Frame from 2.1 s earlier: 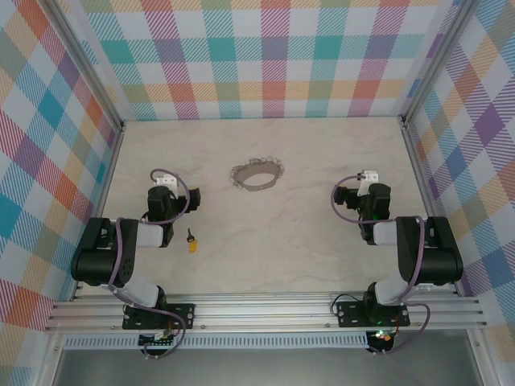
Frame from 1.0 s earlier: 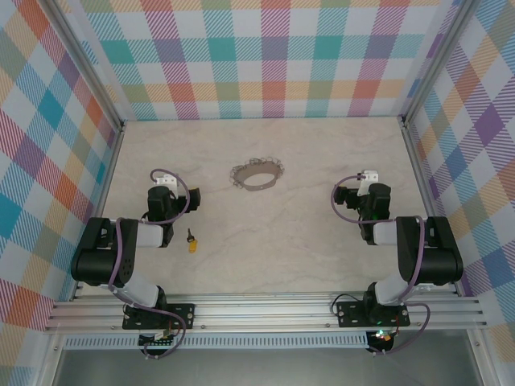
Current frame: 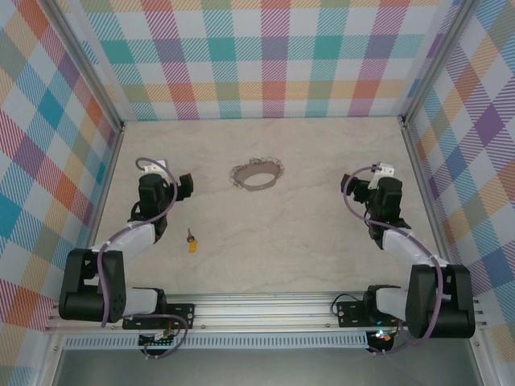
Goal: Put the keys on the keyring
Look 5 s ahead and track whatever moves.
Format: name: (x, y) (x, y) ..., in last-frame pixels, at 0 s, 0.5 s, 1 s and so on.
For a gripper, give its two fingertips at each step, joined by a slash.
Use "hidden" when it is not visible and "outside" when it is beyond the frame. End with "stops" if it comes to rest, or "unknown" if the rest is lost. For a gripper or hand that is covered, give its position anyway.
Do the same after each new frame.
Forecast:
metal oval key holder with rings: (257, 174) (257, 174) (257, 174) (257, 174) (257, 174) (252, 180) (240, 196) stops
robot's left gripper: (157, 179)/(184, 176) (173, 171)/(198, 162) (213, 173)/(238, 174) (217, 169)/(241, 174) (216, 172)/(239, 178) (210, 184)/(233, 189) (198, 206)/(223, 211) (216, 188)/(241, 188) (245, 196)/(265, 196) (252, 197)/(266, 196) (261, 190)/(268, 190)
robot's right gripper: (349, 175)/(377, 180) (339, 180)/(358, 188) (303, 208)/(322, 215) (303, 215)/(322, 221) (299, 214)/(317, 220) (293, 204)/(311, 209) (285, 210)/(304, 214) (279, 207)/(300, 209) (277, 207)/(301, 207) (293, 202)/(318, 203) (295, 208)/(319, 210)

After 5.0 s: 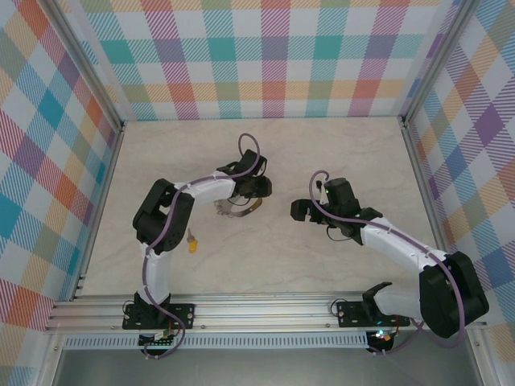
robot's left gripper: (261, 190)/(268, 190) (262, 187)/(269, 187) (260, 189)/(267, 189) (255, 181)/(263, 183) (254, 184)/(261, 186) (252, 186)/(259, 188) (252, 190)/(259, 191) (254, 189)/(259, 190) stops

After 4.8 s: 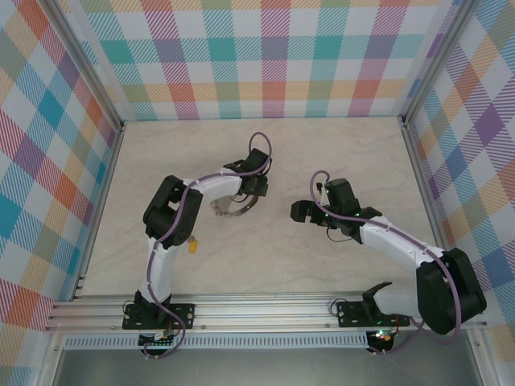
metal oval key holder with rings: (236, 196) (235, 195) (236, 195) (249, 191) (258, 184) (260, 178) (242, 166) (250, 191) (253, 201) (256, 203) (258, 204)
robot's left gripper: (254, 185)/(259, 186) (254, 185)/(258, 186) (255, 184)/(255, 184) (260, 178)/(260, 178) (272, 168)/(272, 168) (264, 162)/(264, 163) (247, 153)/(247, 153) (269, 187)/(269, 187) (279, 202)/(279, 202) (284, 207)/(288, 210) (279, 201)/(284, 204)
robot's right gripper: (295, 211)/(318, 214) (295, 210)/(319, 213) (295, 211)/(319, 214) (294, 204)/(318, 207) (298, 186)/(317, 188) (299, 185)/(315, 189) (299, 195)/(316, 200) (301, 200)/(319, 205) (303, 205)/(322, 209) stops

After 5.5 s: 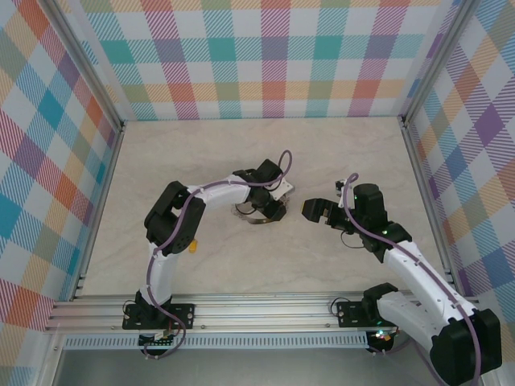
metal oval key holder with rings: (260, 206) (260, 206) (260, 206) (260, 206) (262, 207) (265, 206) (299, 203) (286, 202) (287, 202) (295, 203) (293, 202)
robot's left gripper: (276, 211)/(280, 215) (279, 207)/(283, 210) (279, 206)/(284, 210) (279, 208)/(284, 211) (283, 208)/(284, 208) (285, 205)/(285, 205) (286, 185)/(286, 185) (288, 183)/(288, 183) stops
robot's right gripper: (302, 207)/(322, 212) (302, 207)/(321, 212) (301, 207)/(321, 212) (301, 207)/(321, 212) (301, 207)/(321, 212) (303, 205)/(322, 211) (304, 197)/(316, 200) (301, 183)/(305, 183) (297, 181)/(300, 180) stops

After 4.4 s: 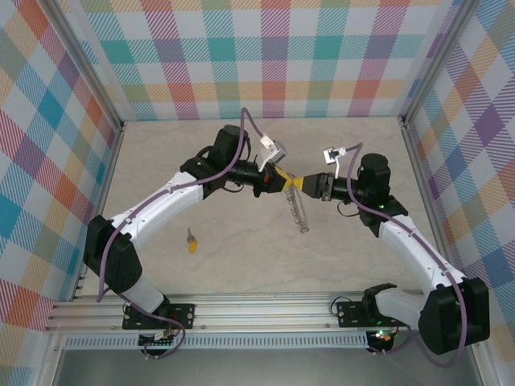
metal oval key holder with rings: (296, 203) (293, 203) (293, 199) (292, 202) (291, 204) (292, 198) (293, 191) (296, 181) (292, 169) (288, 159) (288, 159)
robot's left gripper: (290, 182)/(290, 182) (291, 181)/(291, 181) (292, 180)/(292, 181) (294, 183)/(294, 183) (293, 183)/(293, 183) (276, 163)/(285, 175) (247, 137)/(270, 149) (237, 128)/(264, 136) (248, 125)/(270, 130) (270, 131)/(276, 133) (277, 129)/(281, 132)
robot's right gripper: (295, 181)/(298, 180) (295, 182)/(297, 181) (296, 182)/(296, 182) (296, 181)/(298, 181) (297, 182)/(297, 182) (298, 175)/(298, 175) (303, 169)/(303, 169) (305, 160)/(305, 160) (297, 144)/(297, 144) (295, 136)/(295, 136) (294, 137)/(294, 137)

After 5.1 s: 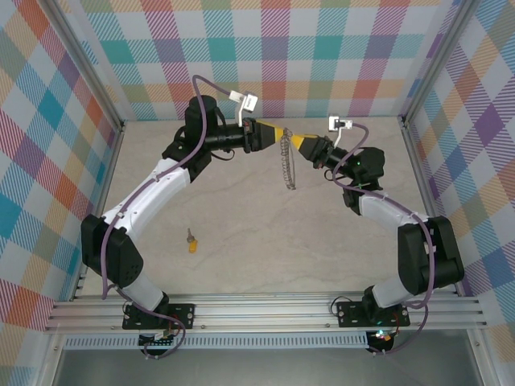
robot's left gripper: (277, 129)/(282, 132) (280, 135)/(284, 137) (281, 135)/(285, 138) (283, 137)/(287, 139) (286, 138)/(289, 140) (288, 137)/(291, 139) (286, 135)/(291, 139) (278, 132)/(284, 135) (280, 134)/(285, 138) (286, 138)/(290, 141) (288, 138)/(289, 138)

